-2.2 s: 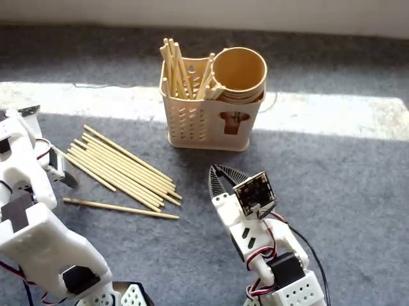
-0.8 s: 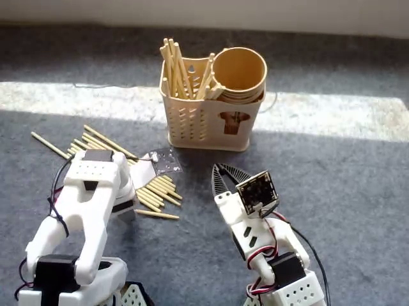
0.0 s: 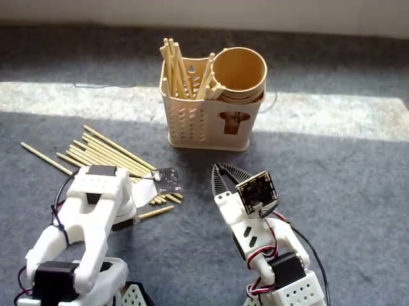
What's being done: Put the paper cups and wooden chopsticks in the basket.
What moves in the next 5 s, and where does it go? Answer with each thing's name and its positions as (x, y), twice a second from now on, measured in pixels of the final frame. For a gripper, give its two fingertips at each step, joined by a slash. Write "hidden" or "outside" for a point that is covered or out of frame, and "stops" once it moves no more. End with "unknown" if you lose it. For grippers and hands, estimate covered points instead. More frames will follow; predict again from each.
wooden chopstick: (119, 222) hidden hidden (78, 152) (97, 115) (130, 62) (162, 44) (174, 54) (186, 87) (189, 94) (189, 94)
left gripper: (118, 217)/(120, 224) (99, 221)/(102, 225) (89, 208)/(93, 212) (79, 168)/(84, 170) (94, 114)/(101, 113) (126, 59)/(135, 56) (155, 29)/(164, 29) (157, 36)/(169, 37) (114, 51)/(144, 51) (78, 88)/(111, 90) (44, 130)/(75, 135)

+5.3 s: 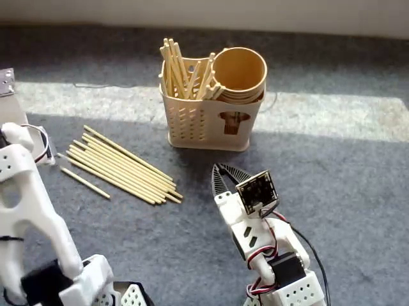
wooden chopstick: (65, 170) (64, 169) (63, 168) (49, 169) (45, 165) (67, 119) (89, 72) (145, 42) (174, 40) (182, 63) (190, 90)
left gripper: (26, 153)/(56, 159) (29, 156)/(52, 155) (32, 160)/(46, 152) (38, 154)/(43, 150) (34, 146)/(40, 143) (50, 88)/(57, 84) (67, 29)/(74, 26) (124, 4)/(132, 3) (161, 2)/(168, 2) (156, 13)/(173, 12) (135, 31)/(167, 28)

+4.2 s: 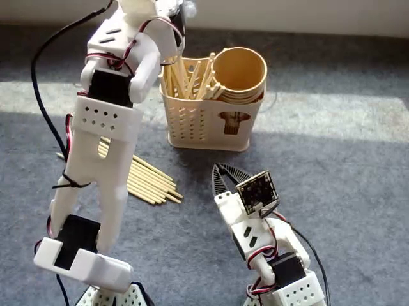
wooden chopstick: (178, 48) (186, 75) (194, 102) stops
left gripper: (168, 4)/(176, 3) (146, 22)/(170, 19) (125, 40)/(165, 36) (95, 95)/(125, 95) (66, 150)/(86, 154) (43, 196)/(54, 203) (44, 205)/(54, 212) (38, 212)/(47, 219) (30, 218)/(38, 224) (21, 227)/(28, 232) (19, 228)/(26, 233)
right gripper: (215, 164)/(219, 164) (215, 164)/(219, 164) (215, 164)/(219, 164) (217, 176)/(222, 175) (220, 187)/(224, 185) (218, 197)/(222, 194) (195, 201)/(199, 197) (157, 191)/(162, 184) (136, 187)/(142, 178) (131, 189)/(138, 180) (131, 189)/(136, 182)

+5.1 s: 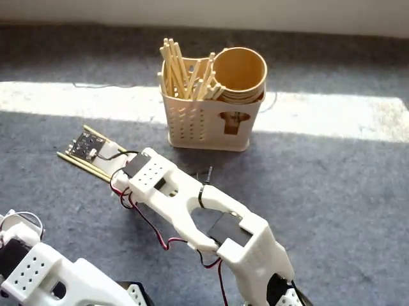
wooden chopstick: (106, 178) (96, 191) stops
wooden chopstick: (114, 177) (120, 176) (122, 166) (110, 148) (131, 112) (161, 71) (175, 55) (181, 54) (162, 62) (170, 115) (175, 145)
right gripper: (131, 189)/(135, 183) (134, 185)/(137, 182) (134, 175)/(138, 171) (132, 164)/(135, 160) (143, 121)/(149, 116) (157, 69)/(166, 65) (171, 57)/(179, 53) (179, 63)/(186, 60) (184, 68)/(200, 59) (177, 76)/(185, 72) (171, 119)/(176, 115)

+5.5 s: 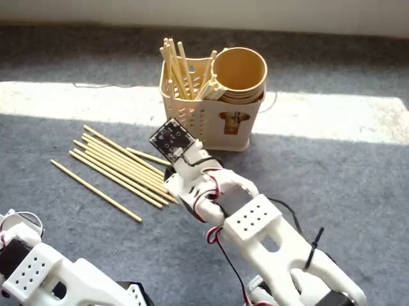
wooden chopstick: (128, 154) (128, 154) (128, 154) (128, 154) (128, 159) (127, 168) (126, 166) (124, 123) (134, 72) (183, 34) (198, 29)
wooden chopstick: (129, 161) (129, 161) (129, 161) (129, 161) (129, 163) (128, 170) (127, 168) (125, 125) (134, 75) (181, 36) (197, 32)
right gripper: (166, 170)/(171, 166) (153, 178)/(165, 165) (146, 181)/(158, 165) (148, 181)/(159, 167) (151, 183)/(158, 173) (154, 189)/(158, 184) (155, 186)/(159, 182) (151, 163)/(157, 157) (152, 126)/(161, 121) (177, 66)/(186, 64) (190, 53)/(199, 51)

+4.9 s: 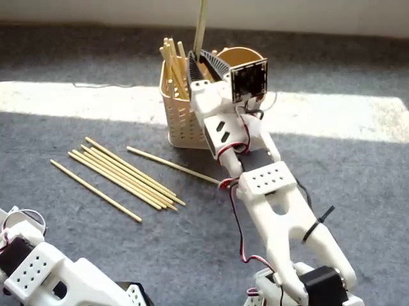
wooden chopstick: (201, 29) (189, 32) (176, 35) (172, 33) (172, 39) (175, 57) (181, 79) stops
wooden chopstick: (199, 31) (189, 34) (177, 37) (173, 35) (173, 41) (174, 58) (176, 79) stops
right gripper: (191, 52)/(201, 50) (184, 56)/(193, 54) (174, 62)/(183, 59) (171, 64)/(180, 61) (173, 70)/(181, 67) (173, 73)/(186, 68) (174, 73)/(192, 62) (170, 82)/(175, 80) (187, 133)/(191, 131) (195, 162)/(199, 160) (199, 178)/(204, 177)

